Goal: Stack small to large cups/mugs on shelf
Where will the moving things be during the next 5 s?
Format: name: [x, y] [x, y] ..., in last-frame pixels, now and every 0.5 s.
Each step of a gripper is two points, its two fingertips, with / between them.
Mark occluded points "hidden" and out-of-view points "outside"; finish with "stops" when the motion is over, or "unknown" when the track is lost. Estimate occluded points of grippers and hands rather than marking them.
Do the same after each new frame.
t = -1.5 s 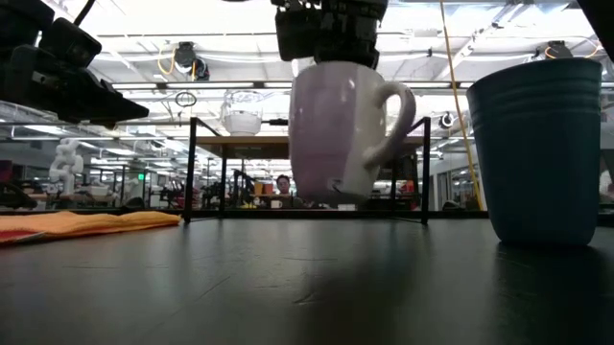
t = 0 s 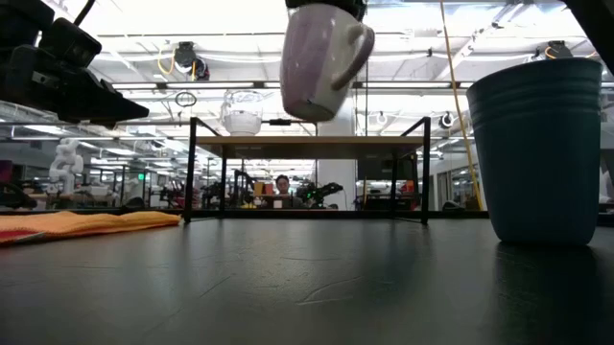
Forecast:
purple and white mug: [322, 61] [339, 24] [351, 0] [384, 13] [408, 30] [432, 31] [445, 63] [441, 102] [436, 73] [435, 77] [413, 40]
right gripper: [320, 36]/[319, 45] [339, 1]/[338, 10] outside outside [423, 15]/[418, 24] [447, 16]/[440, 25] [461, 51]/[455, 57] [460, 90]/[453, 95] [453, 63]/[446, 68] [453, 69]/[446, 74] [433, 35]/[427, 41]

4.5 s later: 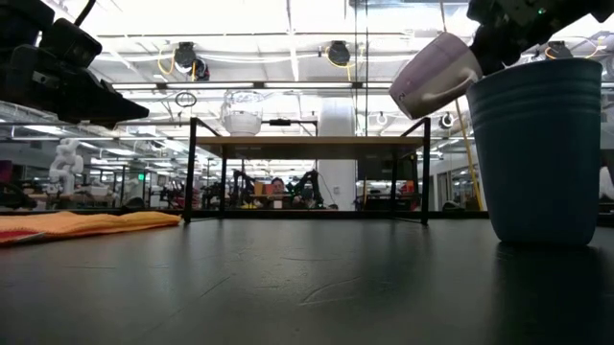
purple and white mug: [435, 77] [413, 40] [398, 40] [381, 21] [364, 28] [347, 37] [335, 54] [333, 67] [334, 90] [334, 97] [329, 105]
right gripper: [453, 69]/[446, 74] [433, 35]/[427, 41] [414, 40]/[410, 45] [396, 21]/[392, 26] [379, 27]/[375, 32] [362, 36]/[359, 40] [347, 51]/[345, 54] [345, 62]/[343, 66] [345, 84]/[343, 87] [345, 88]/[343, 92] [340, 95]/[338, 98]

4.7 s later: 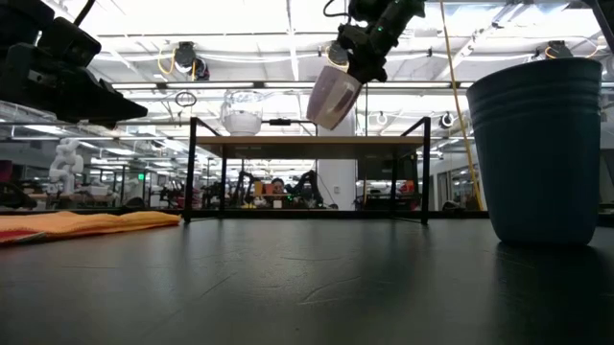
purple and white mug: [334, 98] [328, 104] [335, 86] [338, 93] [340, 107] [349, 108] [359, 108] [370, 98] [367, 105] [364, 110] [361, 110]
right gripper: [344, 88]/[342, 92] [340, 93]/[338, 97] [345, 75]/[343, 78] [349, 81]/[347, 84] [351, 92]/[350, 96] [359, 94]/[357, 98] [368, 92]/[365, 96] [376, 84]/[373, 88] [373, 89]/[370, 93] [372, 93]/[369, 97] [370, 94]/[367, 98]

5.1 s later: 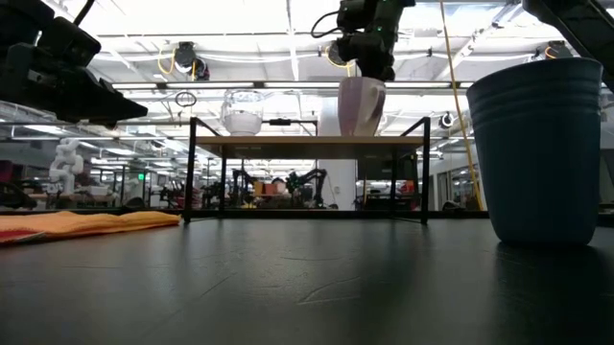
purple and white mug: [361, 109] [373, 110] stops

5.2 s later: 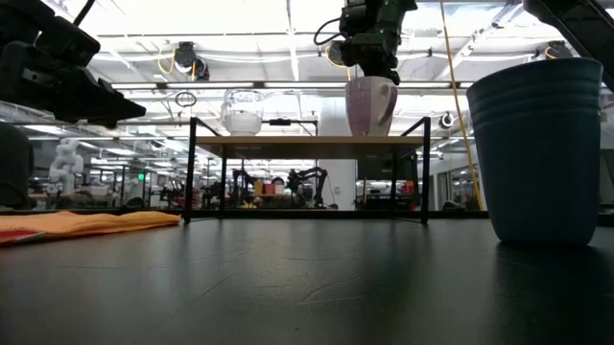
right gripper: [375, 94]/[369, 102] [374, 83]/[368, 92] [376, 54]/[371, 63] [395, 2]/[388, 9] [406, 0]/[398, 4] [418, 16]/[410, 21] [427, 27]/[420, 33] [433, 31]/[426, 37] [440, 47]/[435, 52] [448, 64]/[443, 67] [454, 78]/[450, 80]

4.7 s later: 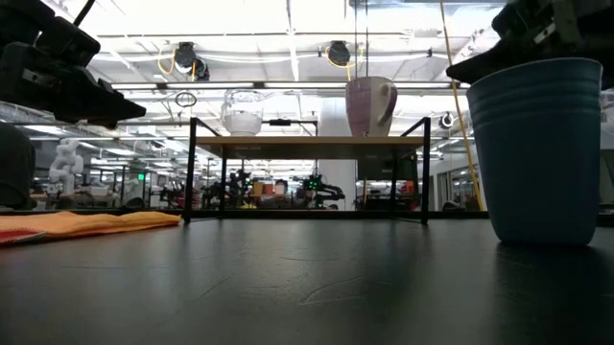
left gripper: [145, 112]/[141, 113] [145, 112]/[141, 113] [147, 97]/[143, 98] [160, 60]/[156, 62] [184, 32]/[181, 34] [211, 22]/[208, 25] [277, 17]/[274, 21] [322, 11]/[319, 14] [319, 14]/[317, 18] outside outside
right gripper: [451, 70]/[446, 73] [456, 83]/[452, 85] [457, 91]/[454, 93] [457, 88]/[454, 90] [459, 90]/[456, 92] [459, 91]/[456, 93] [459, 91]/[456, 93] [459, 96]/[456, 98] [459, 97]/[456, 99] [459, 100]/[456, 102] [460, 103]/[457, 105]

